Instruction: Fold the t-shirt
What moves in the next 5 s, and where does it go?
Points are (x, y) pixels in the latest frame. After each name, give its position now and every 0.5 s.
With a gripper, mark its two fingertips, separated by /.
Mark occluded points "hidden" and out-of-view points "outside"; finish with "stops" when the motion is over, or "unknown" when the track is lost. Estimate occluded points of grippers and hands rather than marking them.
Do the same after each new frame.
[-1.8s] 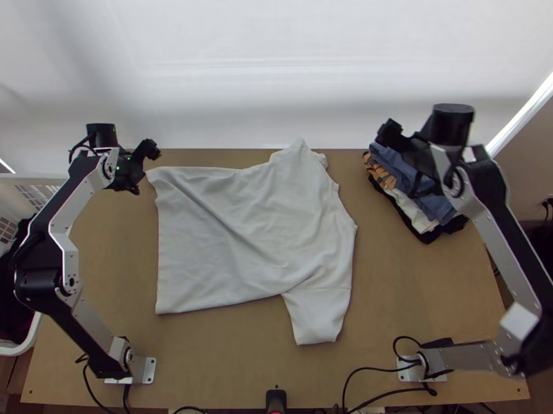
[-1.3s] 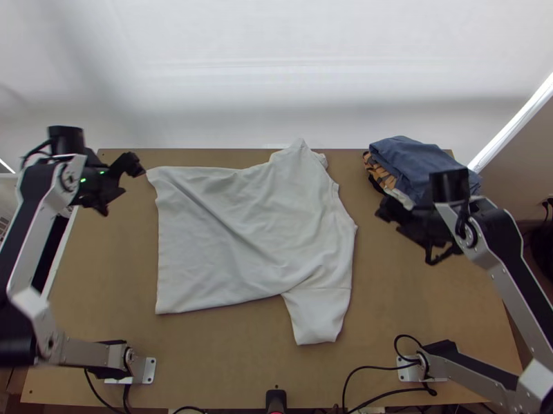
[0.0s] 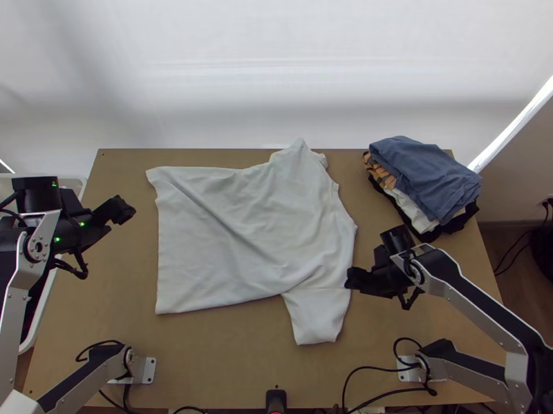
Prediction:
white t-shirt: (257, 239) (257, 239) (257, 239) (257, 239) (257, 239) (257, 239) (257, 239) (258, 236) (261, 214) (254, 178) (253, 140)
robot's left gripper: (123, 217)/(123, 217) (124, 217)/(124, 217) (124, 219)/(124, 219) (138, 277)/(138, 277) (144, 318)/(144, 318) (158, 310)/(158, 310) (161, 311)/(161, 311) (163, 306)/(163, 306) (153, 243)/(153, 243) (111, 154)/(111, 154) (20, 88)/(20, 88)
robot's right gripper: (351, 287)/(351, 287) (348, 286)/(348, 286) (347, 289)/(347, 289) (344, 285)/(344, 285) (344, 285)/(344, 285) (344, 285)/(344, 285) (344, 284)/(344, 284) (347, 280)/(347, 280) (363, 222)/(363, 222) (387, 151)/(387, 151) (462, 71)/(462, 71)

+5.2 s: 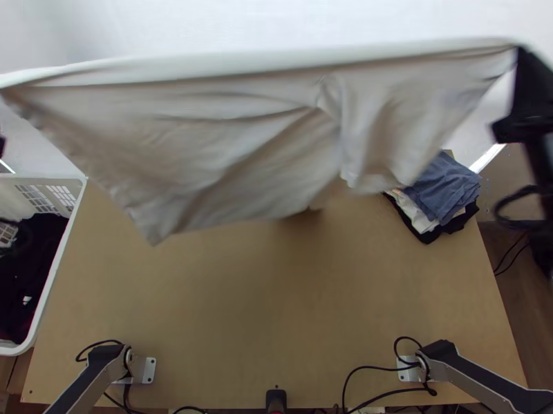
white t-shirt: (256, 126) (254, 186) (252, 246) (252, 276) (255, 261) (258, 245) (259, 238) (259, 244) (259, 249) stops
robot's left gripper: outside outside outside (97, 208)/(97, 208) (129, 175)/(129, 175) (147, 159)/(147, 159) (151, 161)/(151, 161) (153, 177)/(153, 177) (153, 196)/(153, 196) (156, 216)/(156, 216) (159, 209)/(159, 209)
robot's right gripper: (545, 29)/(545, 29) outside (521, 163)/(521, 163) (399, 189)/(399, 189) (377, 172)/(377, 172) (364, 156)/(364, 156) (359, 149)/(359, 149) (354, 168)/(354, 168) (352, 193)/(352, 193) (353, 200)/(353, 200) (354, 206)/(354, 206)

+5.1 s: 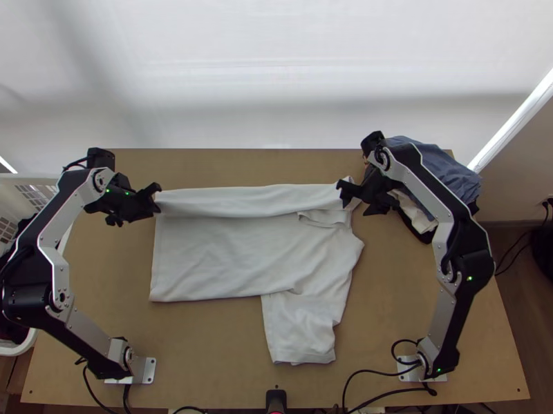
robot's left gripper: (158, 211)/(158, 211) (152, 218)/(152, 218) (132, 215)/(132, 215) (131, 222)/(131, 222) (128, 225)/(128, 225) (127, 226)/(127, 226) (129, 226)/(129, 226) (130, 226)/(130, 226) (135, 282)/(135, 282) (147, 293)/(147, 293) (150, 296)/(150, 296)
robot's right gripper: (354, 209)/(354, 209) (360, 216)/(360, 216) (364, 290)/(364, 290) (354, 320)/(354, 320) (348, 320)/(348, 320) (340, 308)/(340, 308) (337, 315)/(337, 315) (335, 315)/(335, 315) (331, 313)/(331, 313) stops

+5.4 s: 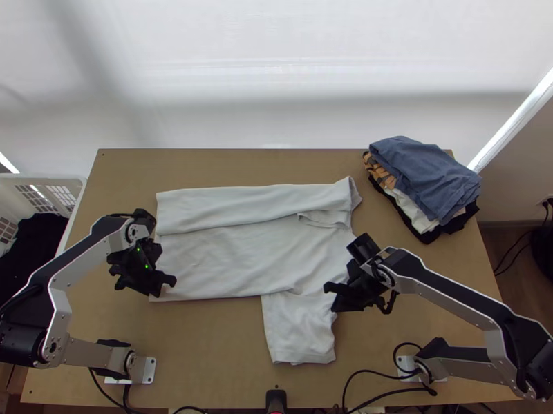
white t-shirt: (260, 252) (261, 250) (262, 244) (261, 233) (259, 225) (258, 218) stops
robot's left gripper: (155, 295)/(155, 295) (155, 290)/(155, 290) (150, 257)/(150, 257) (131, 230)/(162, 224) (133, 210)/(163, 202) (136, 199)/(165, 189) (150, 186)/(155, 184) (153, 188)/(153, 188) (153, 168)/(153, 168) (147, 187)/(147, 187) (147, 205)/(147, 205)
robot's right gripper: (331, 308)/(331, 308) (332, 290)/(332, 290) (334, 276)/(334, 276) (328, 245)/(328, 245) (326, 208)/(326, 208) (325, 186)/(325, 186) (322, 174)/(322, 174) (327, 170)/(327, 170) (332, 161)/(332, 161) (353, 135)/(353, 135) (356, 132)/(356, 132)

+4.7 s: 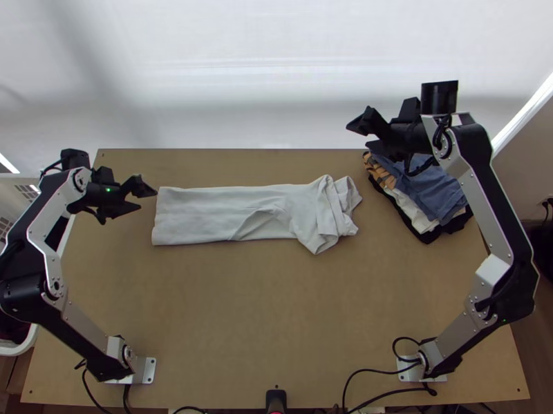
white t-shirt: (258, 214) (258, 214) (258, 214) (258, 214) (251, 215) (231, 215) (239, 208) (258, 208) (266, 208) (272, 210) (276, 212)
robot's left gripper: (148, 199)/(148, 199) (149, 211)/(149, 211) (158, 216)/(158, 216) (176, 216)/(176, 216) (180, 216)/(180, 216) (136, 209)/(136, 209) (168, 164)/(168, 164) (222, 166)/(222, 166) (262, 176)/(262, 176) (297, 194)/(297, 194) (313, 200)/(313, 200)
robot's right gripper: (356, 132)/(356, 132) (356, 132)/(356, 132) (366, 116)/(366, 116) (370, 103)/(370, 103) (373, 102)/(373, 102) (371, 113)/(371, 113) (378, 121)/(378, 121) (386, 132)/(386, 132) (400, 131)/(400, 131) (405, 138)/(405, 138) (401, 149)/(401, 149)

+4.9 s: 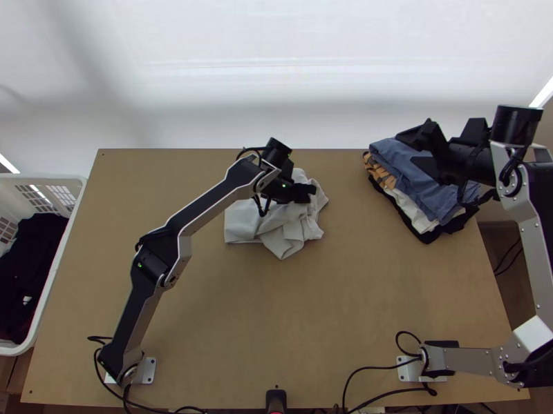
white t-shirt: (276, 212) (277, 212) (278, 212) (278, 212) (278, 212) (278, 212) (278, 212) (286, 201) (332, 146) (383, 104) (418, 106)
robot's left gripper: (309, 201)/(309, 201) (313, 174)/(313, 174) (260, 128)/(260, 128) (196, 108)/(196, 108) (186, 111)/(186, 111) stops
robot's right gripper: (402, 145)/(402, 145) (386, 167)/(386, 167) (348, 197)/(348, 197) (344, 208)/(344, 208) (334, 208)/(334, 208) (322, 207)/(322, 207) (299, 205)/(299, 205) (303, 198)/(303, 198) (340, 129)/(340, 129) (392, 87)/(392, 87) (427, 86)/(427, 86)

